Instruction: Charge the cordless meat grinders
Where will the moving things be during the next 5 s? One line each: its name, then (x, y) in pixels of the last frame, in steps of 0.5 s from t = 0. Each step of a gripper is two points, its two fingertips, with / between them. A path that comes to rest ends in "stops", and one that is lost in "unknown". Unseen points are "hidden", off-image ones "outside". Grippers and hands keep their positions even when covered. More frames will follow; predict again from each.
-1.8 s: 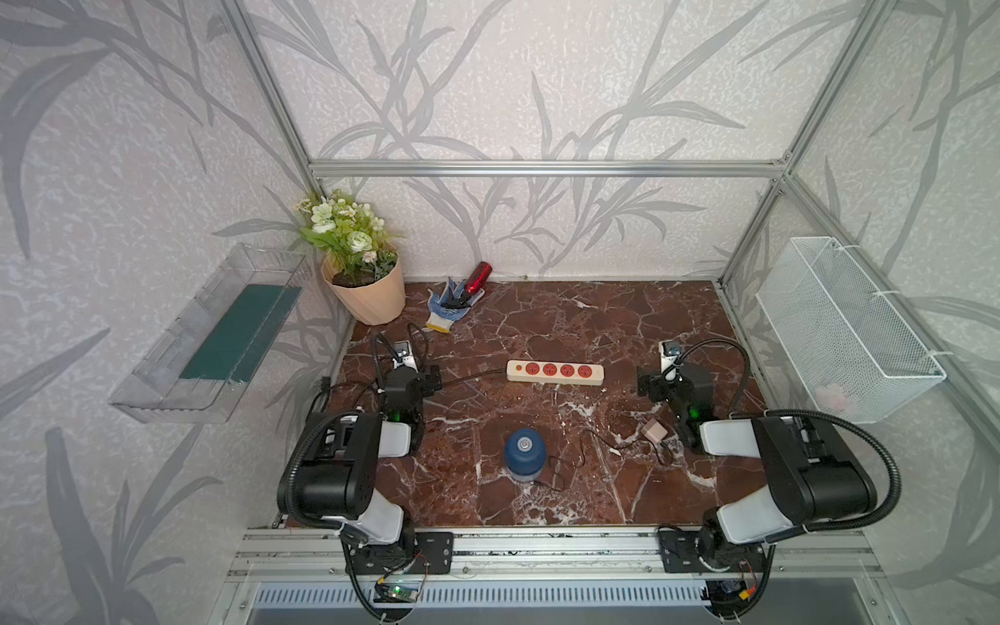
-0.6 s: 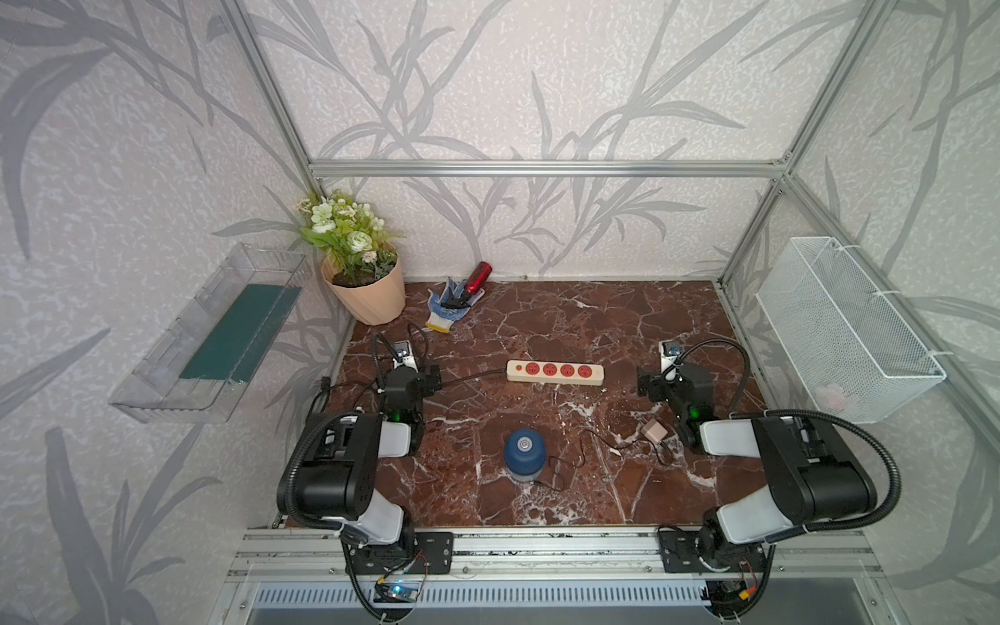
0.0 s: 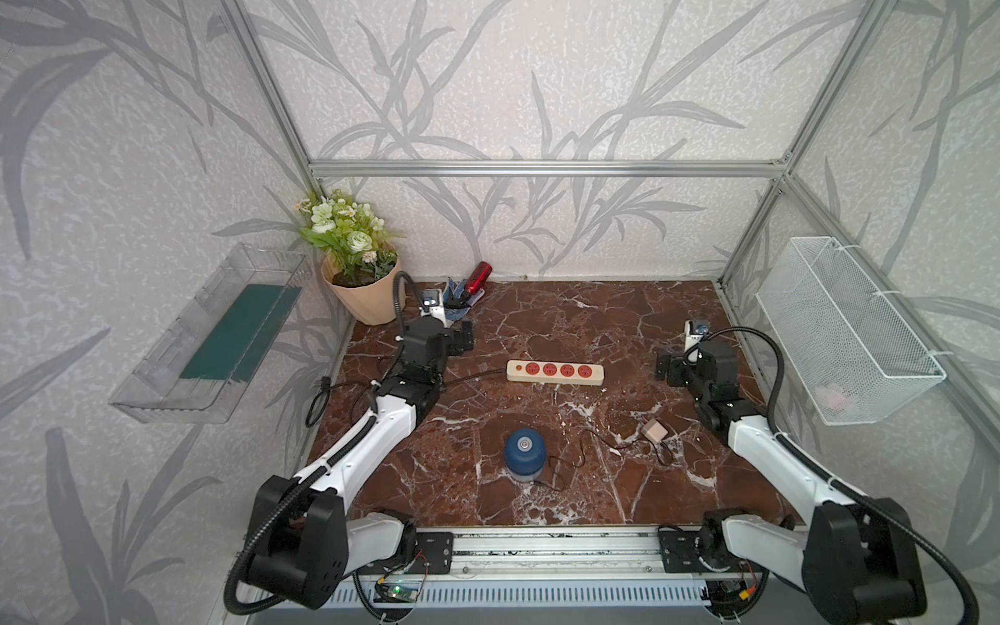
pink charger plug: (655, 431) (655, 431) (655, 431) hidden hidden (602, 403) (602, 403) (602, 405) (597, 410) (593, 416) (592, 421)
thin black charging cable: (591, 448) (591, 448) (591, 448) (587, 448) (573, 451) (562, 454) stops
left gripper: (472, 344)/(456, 347) (534, 367)/(520, 373) (554, 384)/(539, 386) (558, 389)/(542, 390) (555, 388)/(539, 390) (568, 380)/(543, 382) (602, 400)/(562, 402) (614, 402)/(575, 409) (609, 402)/(572, 412) (604, 403)/(569, 415) (599, 409)/(569, 421)
right gripper: (658, 373)/(672, 383) (664, 392)/(675, 405) (654, 431)/(666, 449) (638, 434)/(655, 455) (609, 419)/(627, 438) (613, 403)/(626, 423) (634, 405)/(644, 425) (637, 408)/(647, 428) (634, 407)/(643, 428) stops

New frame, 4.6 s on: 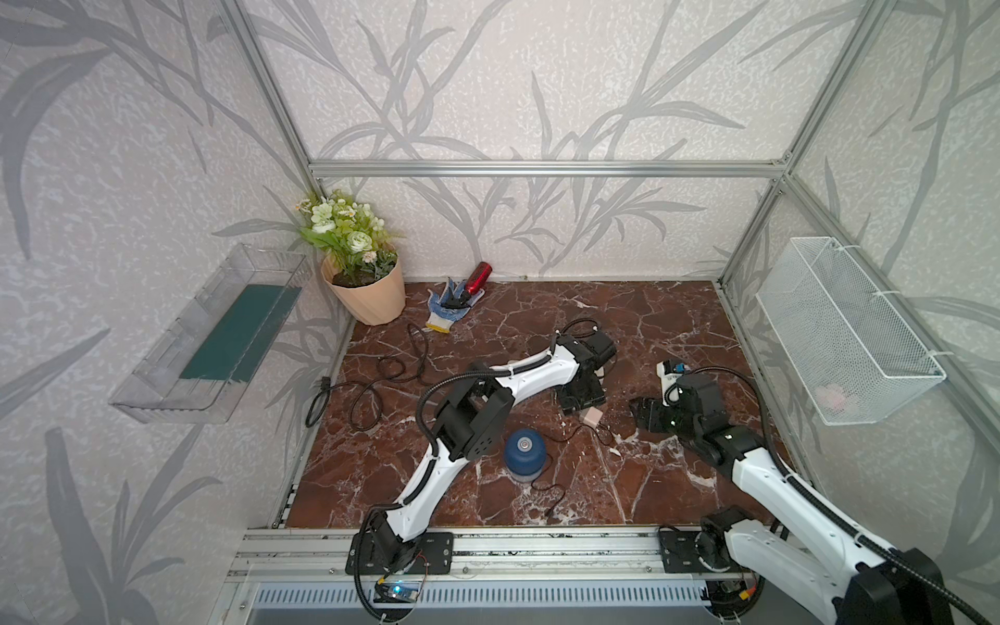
left gripper: (603, 403)/(569, 416) (598, 410)/(569, 423) (593, 418)/(570, 430) (592, 423)/(572, 436) (594, 428)/(575, 440) (595, 431)/(575, 442) (593, 431)/(573, 442) (592, 430)/(572, 439) (592, 430)/(572, 439) (592, 429)/(573, 439) (598, 425)/(581, 436)

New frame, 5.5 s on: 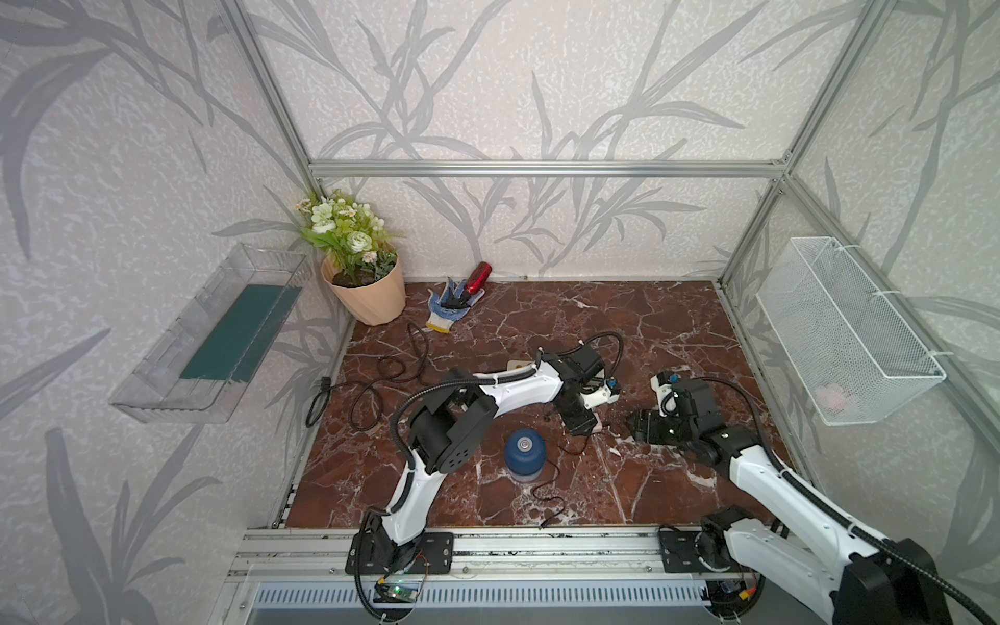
pink charger plug: (592, 423) (592, 423) (591, 425) (575, 408) (558, 418) (561, 418) (569, 412) stops
left gripper: (597, 425)/(580, 436) (597, 423)/(583, 433) (592, 425)/(580, 436) (572, 405)/(568, 420) (552, 413)/(553, 432) (555, 411)/(557, 432) (563, 406)/(564, 426) stops
right gripper: (625, 419)/(634, 441) (625, 419)/(634, 441) (620, 419)/(634, 444) (608, 412)/(625, 438) (590, 411)/(600, 431) (580, 398)/(582, 423) (576, 397)/(579, 422) (574, 399)/(576, 424) stops

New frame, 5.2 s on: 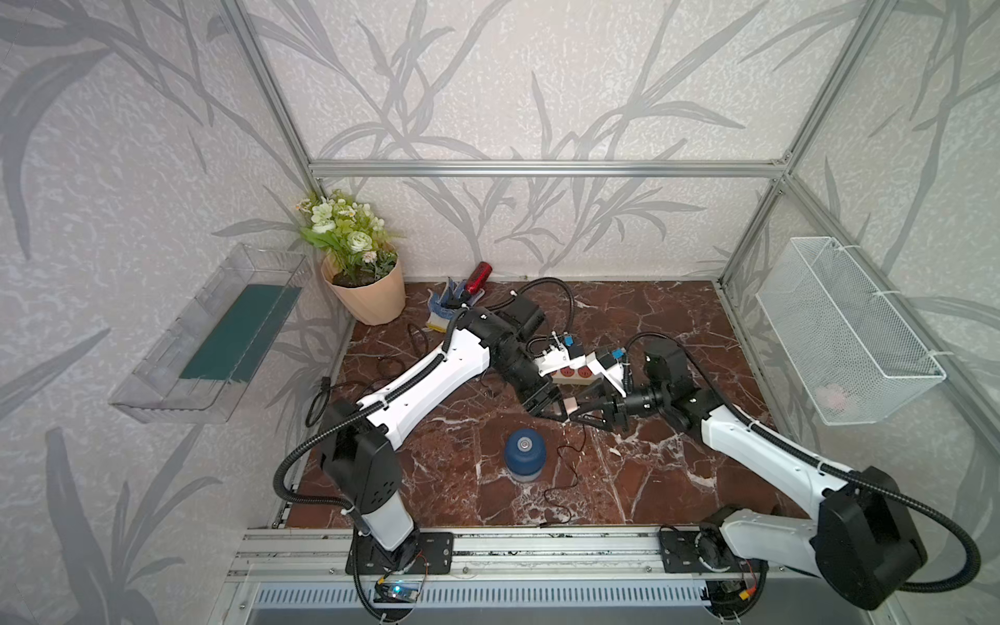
pink charger plug: (570, 406) (578, 377) (589, 359) (587, 363) (586, 362) (583, 366) stops
thin black charging cable: (569, 464) (569, 448) (583, 428) stops
left gripper: (561, 395)/(564, 420) (542, 359)/(525, 375) (532, 344)/(515, 353) (540, 351)/(514, 357) (544, 359)/(514, 370) (542, 367)/(516, 378) stops
right gripper: (572, 400)/(570, 417) (580, 370)/(575, 381) (586, 355)/(595, 365) (584, 360)/(595, 367) (582, 359)/(594, 364) (578, 363)/(591, 367) stops

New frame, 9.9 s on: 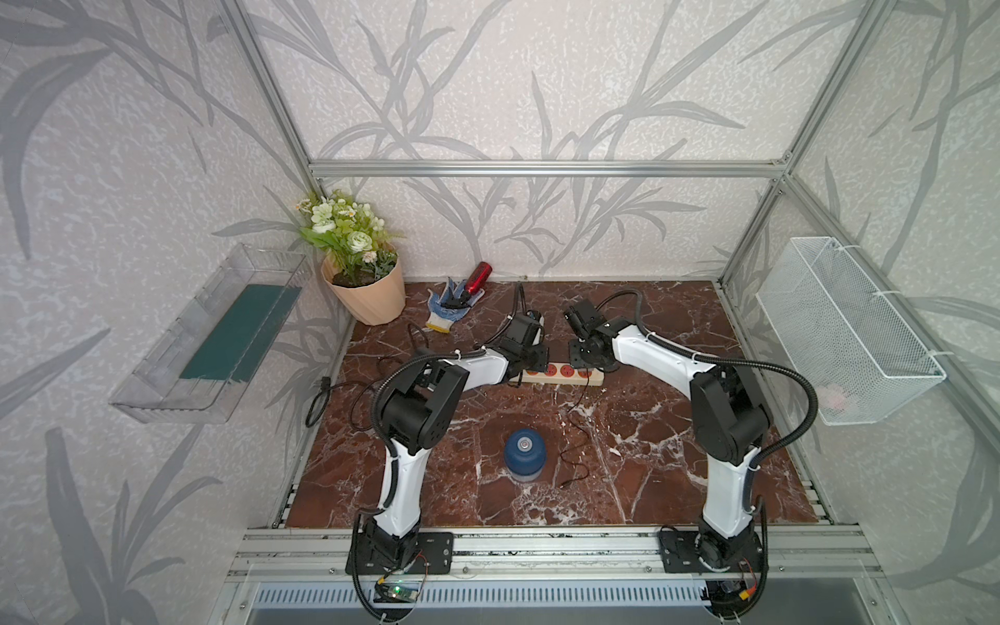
left gripper: (541, 369)/(516, 381) (542, 369)/(517, 383) (542, 369)/(518, 383) (544, 371)/(519, 385) (549, 373)/(520, 388) (561, 391)/(529, 407) (586, 464)/(564, 479) (587, 489)/(554, 491) (592, 498)/(559, 498) (580, 509)/(544, 502) (578, 511)/(539, 503)
right gripper: (575, 367)/(594, 370) (573, 377)/(596, 380) (573, 378)/(598, 382) (573, 379)/(604, 384) (574, 388)/(608, 389) (586, 390)/(615, 392) (624, 395)/(635, 412) (616, 411)/(630, 430) (625, 416)/(639, 434) (615, 416)/(630, 434) (612, 416)/(628, 434)

